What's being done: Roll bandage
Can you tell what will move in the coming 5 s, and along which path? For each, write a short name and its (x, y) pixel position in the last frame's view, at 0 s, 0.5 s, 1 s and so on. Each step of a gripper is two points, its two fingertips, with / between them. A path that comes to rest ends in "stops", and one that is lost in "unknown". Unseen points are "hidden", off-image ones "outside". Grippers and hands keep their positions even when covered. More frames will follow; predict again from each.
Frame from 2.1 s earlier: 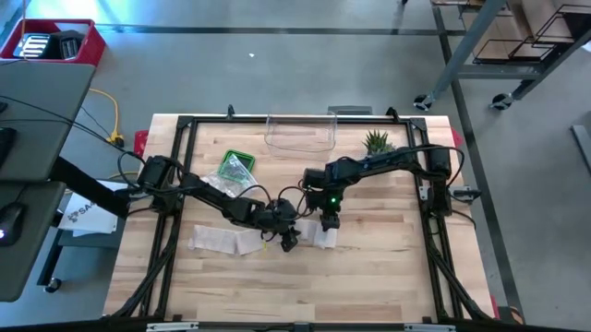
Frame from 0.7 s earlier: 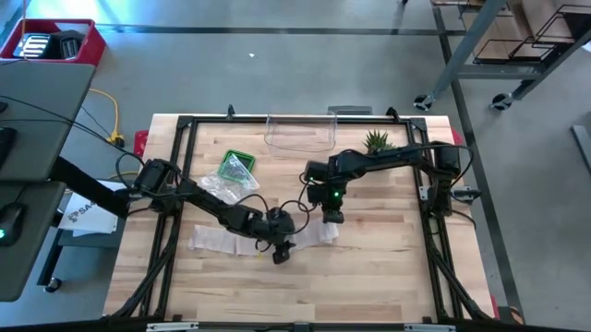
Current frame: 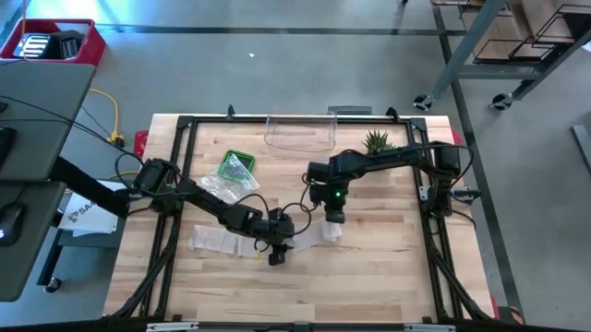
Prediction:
robot's left gripper: (290, 237)/(291, 249) (291, 237)/(292, 249) (293, 229)/(295, 241) (313, 239)/(313, 239) (327, 257)/(327, 257) (327, 254)/(327, 254) (330, 242)/(330, 242) (333, 236)/(333, 237) (333, 236)/(333, 236) (333, 230)/(333, 230) (333, 230)/(333, 230)
robot's right gripper: (329, 221)/(329, 221) (327, 216)/(327, 212) (329, 203)/(329, 197) (331, 207)/(331, 207) (328, 209)/(328, 209) (327, 209)/(327, 209) (328, 210)/(328, 210) (329, 213)/(329, 213) (335, 205)/(335, 205) (337, 209)/(337, 209) (342, 207)/(342, 207)

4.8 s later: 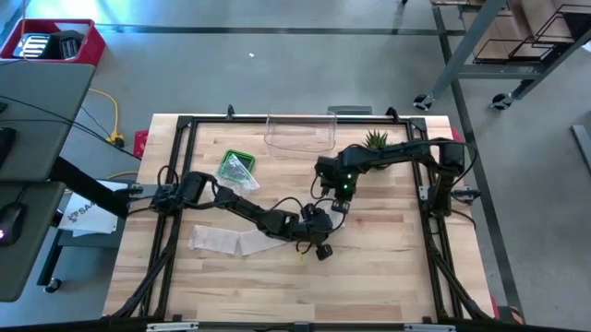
robot's left gripper: (333, 231)/(333, 231) (334, 227)/(334, 227) (328, 234)/(328, 234) (312, 226)/(312, 226) (306, 229)/(306, 229) (304, 227)/(304, 227) (303, 226)/(303, 226) (304, 227)/(304, 227) (303, 228)/(303, 228) (302, 229)/(302, 229) (298, 231)/(298, 231)
robot's right gripper: (342, 203)/(342, 203) (340, 212)/(340, 212) (343, 197)/(343, 197) (332, 212)/(332, 212) (319, 213)/(319, 213) (323, 219)/(323, 219) (319, 224)/(319, 224) (318, 220)/(318, 220) (313, 223)/(313, 223) (321, 220)/(321, 220) (319, 217)/(319, 217)

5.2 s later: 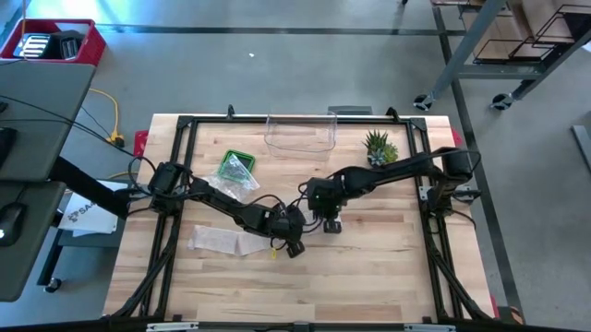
robot's left gripper: (298, 232)/(298, 232) (298, 232)/(298, 232) (298, 232)/(298, 232) (298, 232)/(298, 232) (298, 232)/(298, 232) (298, 232)/(298, 232) (299, 231)/(299, 231) (300, 227)/(300, 227) (302, 214)/(302, 214) (311, 201)/(311, 201) (321, 204)/(321, 204)
robot's right gripper: (319, 216)/(319, 216) (323, 211)/(323, 211) (321, 222)/(321, 222) (315, 223)/(315, 223) (324, 216)/(324, 216) (332, 213)/(332, 213) (325, 209)/(325, 209) (335, 196)/(335, 196) (340, 191)/(340, 191) (343, 189)/(343, 189) (362, 211)/(362, 211)

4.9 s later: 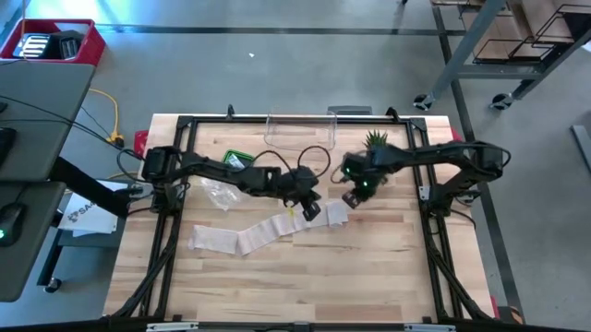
robot's left gripper: (320, 199)/(320, 199) (322, 213)/(322, 213) (325, 215)/(325, 215) (326, 216)/(326, 216) (325, 214)/(325, 214) (322, 217)/(322, 217) (306, 218)/(306, 218) (300, 222)/(300, 222) (301, 219)/(301, 219) (290, 220)/(290, 220) (266, 219)/(266, 219)
robot's right gripper: (358, 204)/(358, 204) (347, 215)/(347, 215) (346, 218)/(346, 218) (342, 217)/(342, 217) (336, 215)/(336, 215) (336, 215)/(336, 215) (333, 216)/(333, 216) (327, 221)/(327, 221) (313, 218)/(313, 218) stops

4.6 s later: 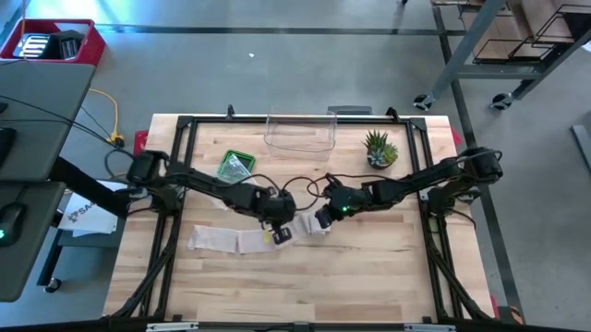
robot's left gripper: (286, 219)/(286, 219) (268, 219)/(268, 219) (270, 231)/(270, 231) (267, 228)/(274, 231) (267, 229)/(276, 231) (271, 239)/(280, 240) (268, 239)/(277, 239) (275, 239)/(275, 239) (267, 239)/(267, 239) (262, 232)/(262, 232) (265, 230)/(265, 230)

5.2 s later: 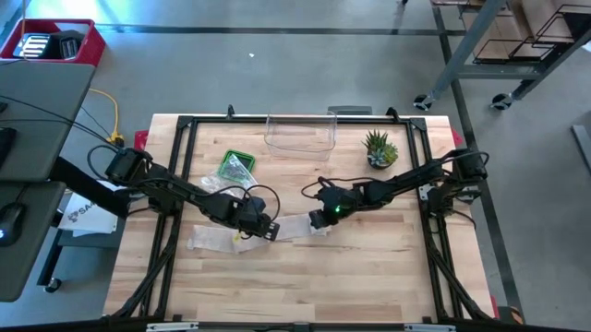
robot's left gripper: (266, 230)/(266, 230) (266, 230)/(266, 230) (266, 230)/(266, 230) (266, 230)/(266, 230) (267, 230)/(267, 230) (265, 233)/(265, 233) (257, 226)/(262, 228) (282, 221)/(284, 222) (284, 228)/(284, 228) (279, 232)/(279, 232) (273, 235)/(273, 235)
robot's right gripper: (311, 225)/(311, 225) (335, 218)/(335, 218) (329, 221)/(329, 221) (316, 223)/(316, 223) (313, 227)/(313, 227) (309, 225)/(309, 225) (310, 224)/(310, 224) (310, 223)/(310, 223) (308, 222)/(308, 222) (307, 224)/(307, 224) (306, 228)/(306, 228)

